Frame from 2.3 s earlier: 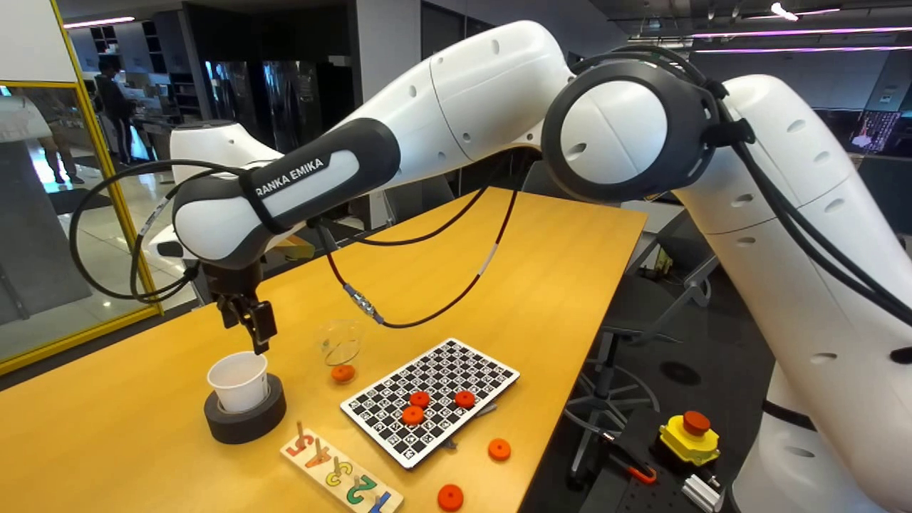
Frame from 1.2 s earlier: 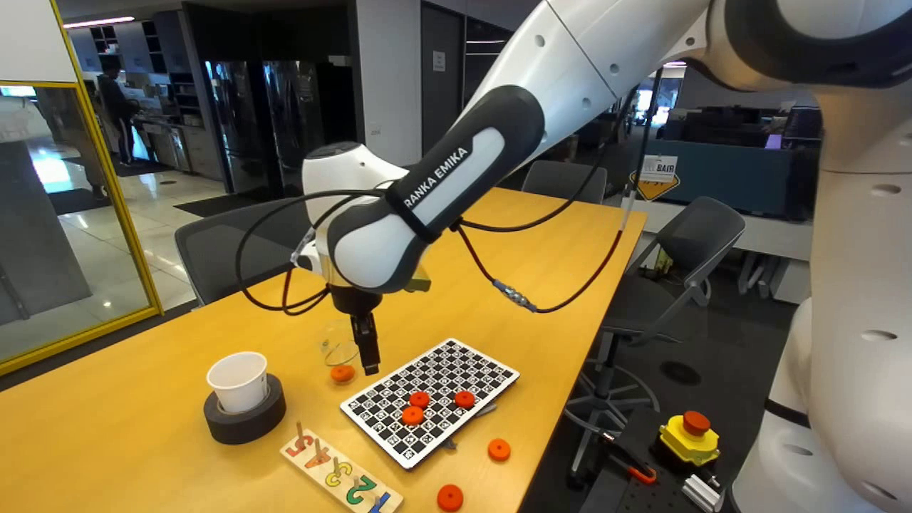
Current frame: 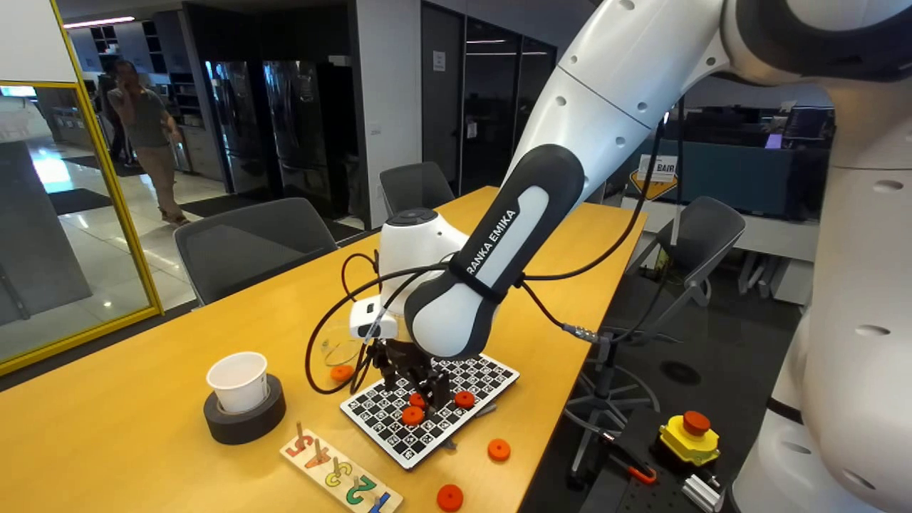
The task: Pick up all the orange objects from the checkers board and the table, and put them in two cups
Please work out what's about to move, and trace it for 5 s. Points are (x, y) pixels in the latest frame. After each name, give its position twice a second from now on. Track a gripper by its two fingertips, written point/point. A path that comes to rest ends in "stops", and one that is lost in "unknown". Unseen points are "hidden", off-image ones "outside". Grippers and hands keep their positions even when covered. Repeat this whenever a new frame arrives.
orange disc: (413, 415) (413, 415) (413, 415) (413, 415) (413, 415) (411, 415) (408, 410) (394, 380) (373, 335) (351, 324) (339, 332)
gripper: (391, 390)/(428, 415) (391, 404)/(430, 426) (391, 404)/(431, 425) (391, 402)/(430, 422) (391, 404)/(430, 422) (394, 408)/(426, 423) (401, 409)/(418, 418) (390, 377)/(406, 385) (369, 332)/(385, 340) (347, 320)/(362, 327) (335, 323)/(351, 330)

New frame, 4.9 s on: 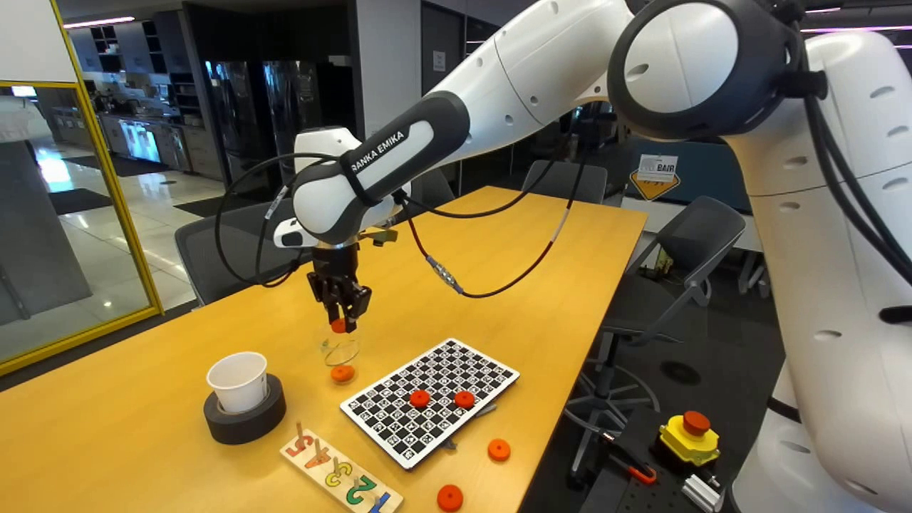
orange disc: (339, 325) (339, 372) stops
red-orange disc: (419, 399) (419, 399) (419, 399) (419, 399) (419, 399) (419, 399) (419, 399) (419, 399) (419, 398) (419, 389) (404, 366)
gripper: (336, 323)/(351, 329) (328, 315)/(356, 329) (343, 304)/(366, 323) (372, 316)/(382, 345) (406, 350)/(403, 383) (421, 364)/(413, 396) (421, 376)/(412, 408) (422, 380)/(411, 412) (418, 385)/(410, 407) (418, 390)/(412, 404) (405, 357)/(399, 371)

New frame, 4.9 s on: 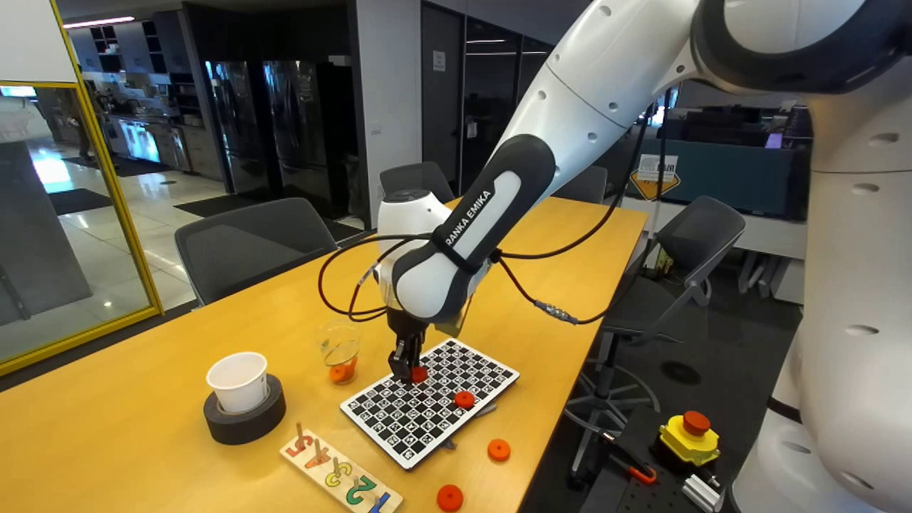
red-orange disc: (416, 373) (369, 349) (309, 352) (268, 356) (245, 357) (238, 358) hidden hidden hidden hidden hidden
gripper: (413, 368)/(407, 382) (362, 342)/(357, 358) (300, 345)/(294, 363) (259, 350)/(255, 368) (235, 351)/(233, 368) (228, 352)/(226, 369) (222, 335)/(218, 372) (258, 314)/(250, 349) (344, 304)/(332, 335) (398, 331)/(384, 364) (434, 356)/(415, 390)

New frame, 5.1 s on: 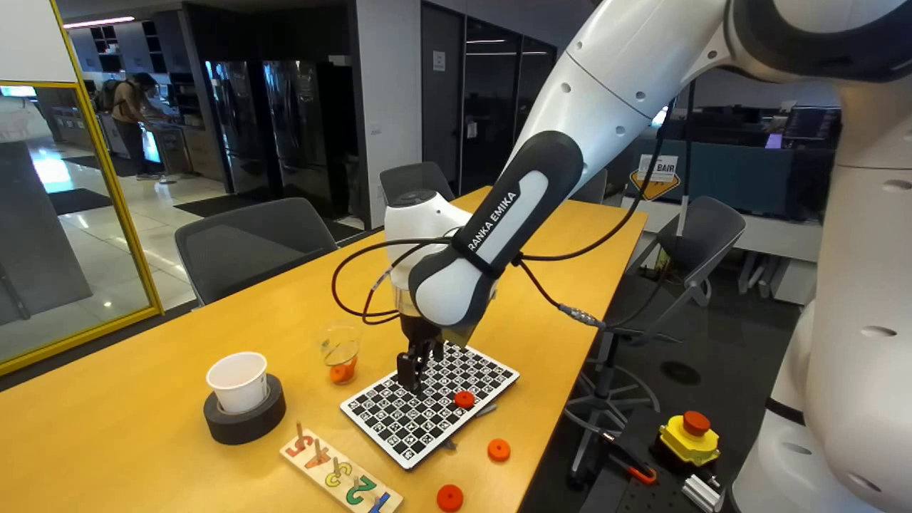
red-orange disc: (465, 399) (465, 399) (465, 399) (465, 399) (460, 395) (447, 385) (394, 363) (332, 353) (285, 354) (255, 353) (238, 356)
gripper: (437, 359)/(417, 392) (460, 376)/(433, 405) (474, 386)/(444, 411) (477, 390)/(447, 413) (469, 395)/(455, 405) (459, 385)/(446, 397) (398, 351)/(386, 365) (335, 345)/(323, 362) (284, 345)/(273, 363) (257, 344)/(247, 361) (238, 350)/(229, 367)

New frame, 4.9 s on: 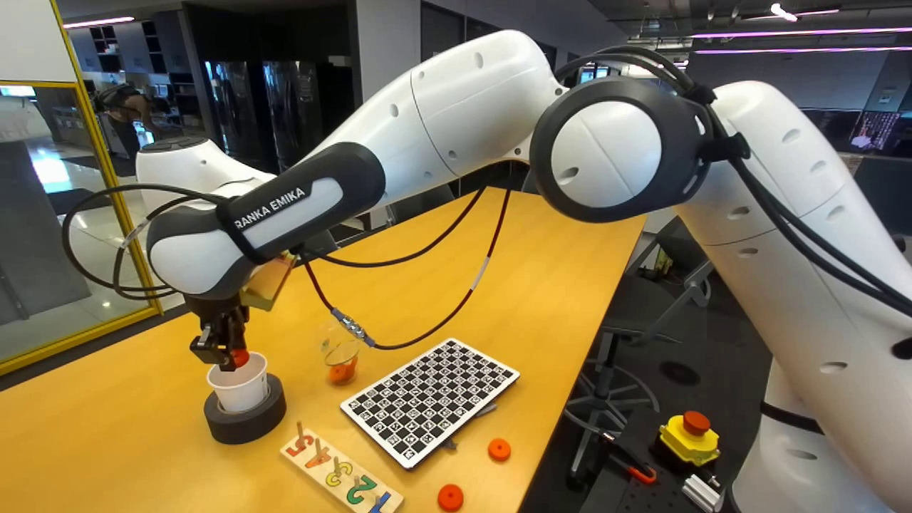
gripper: (239, 349)/(230, 367) (239, 348)/(227, 372) (246, 337)/(225, 375) (273, 334)/(252, 374) (322, 346)/(305, 387) (353, 377)/(334, 420) (377, 379)/(355, 421) (394, 391)/(370, 434) (413, 401)/(386, 441) (426, 416)/(398, 457) (441, 430)/(411, 473)

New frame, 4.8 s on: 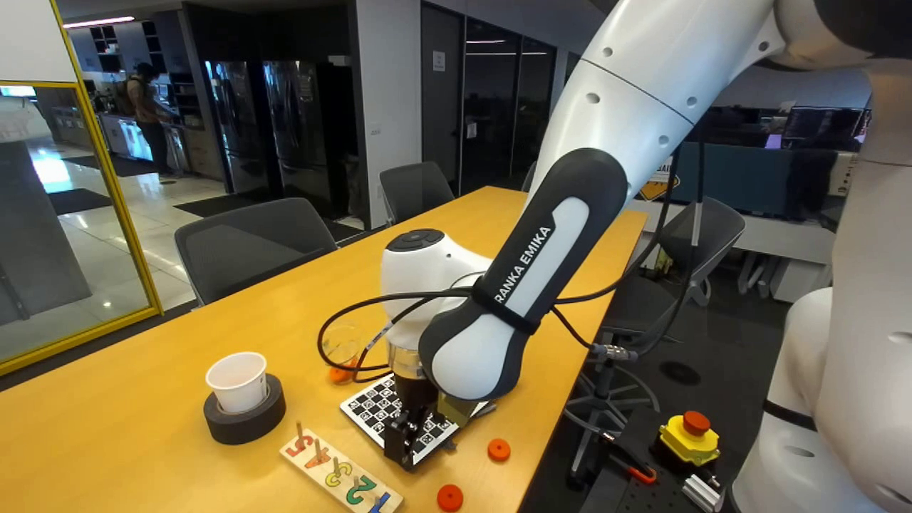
red-orange disc: (450, 497) (450, 497) (450, 497) (450, 497) (450, 498) (447, 499) (431, 460) (383, 382) (324, 347) (283, 344) (249, 351)
gripper: (437, 422)/(407, 464) (446, 446)/(416, 492) (455, 465)/outside (459, 473)/outside (455, 480)/outside (448, 490)/(433, 511) (439, 453)/(424, 474) (384, 361)/(369, 378) (324, 339)/(311, 355) (283, 334)/(273, 349) (247, 344)/(237, 360)

